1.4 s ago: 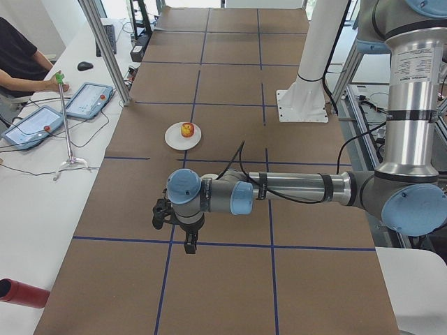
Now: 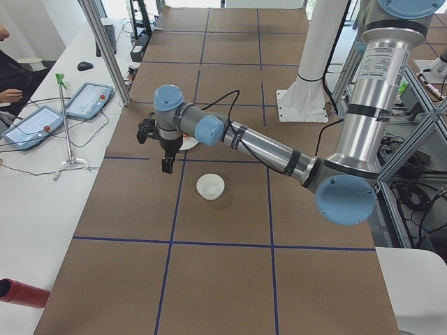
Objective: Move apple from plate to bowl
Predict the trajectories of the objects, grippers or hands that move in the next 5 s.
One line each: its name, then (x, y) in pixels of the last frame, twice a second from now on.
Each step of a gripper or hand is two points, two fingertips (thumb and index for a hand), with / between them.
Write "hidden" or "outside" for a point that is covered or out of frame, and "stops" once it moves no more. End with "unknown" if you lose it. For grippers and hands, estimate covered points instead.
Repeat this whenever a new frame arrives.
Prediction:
red and yellow apple: (187, 130) (187, 130) (187, 130) (187, 130) (187, 130) (187, 130) (187, 130) (189, 129) (191, 127) (199, 143) (209, 165)
human hand on the left: (20, 91)/(23, 94) (20, 91)/(23, 94) (21, 91)/(25, 94) (21, 91)/(25, 94) (20, 90)/(24, 94) (21, 90)/(25, 94) (23, 90)/(27, 94) (15, 90)/(19, 94) (7, 90)/(11, 95) outside outside
robot's left gripper: (169, 174)/(176, 155) (176, 139)/(180, 124) (182, 126)/(185, 113) (185, 132)/(187, 119) (187, 133)/(189, 121) (186, 136)/(188, 123) (188, 137)/(190, 125) (184, 135)/(186, 126) (189, 133)/(191, 123) (207, 156)/(209, 144) (216, 181)/(218, 168)

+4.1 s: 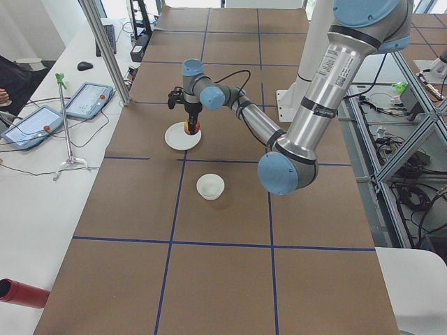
red and yellow apple: (192, 127) (202, 149) (212, 171) (213, 178) (212, 180) (212, 182) (212, 185) (212, 186) hidden hidden hidden
human hand on the left: (4, 90)/(8, 95) outside outside (9, 80)/(12, 86) (21, 80)/(24, 86) (33, 80)/(36, 86) outside outside outside outside outside
human hand on the right: outside outside outside (8, 62)/(11, 67) (22, 71)/(24, 77) (36, 80)/(36, 87) outside outside outside outside outside
robot's left gripper: (193, 135)/(196, 124) (212, 166)/(214, 154) (216, 184)/(218, 171) (213, 185)/(215, 173) (212, 188)/(215, 176) (212, 190)/(215, 177) (210, 190)/(213, 174) (190, 191)/(197, 174) (177, 205)/(187, 186) (182, 231)/(189, 208) (188, 241)/(193, 216)

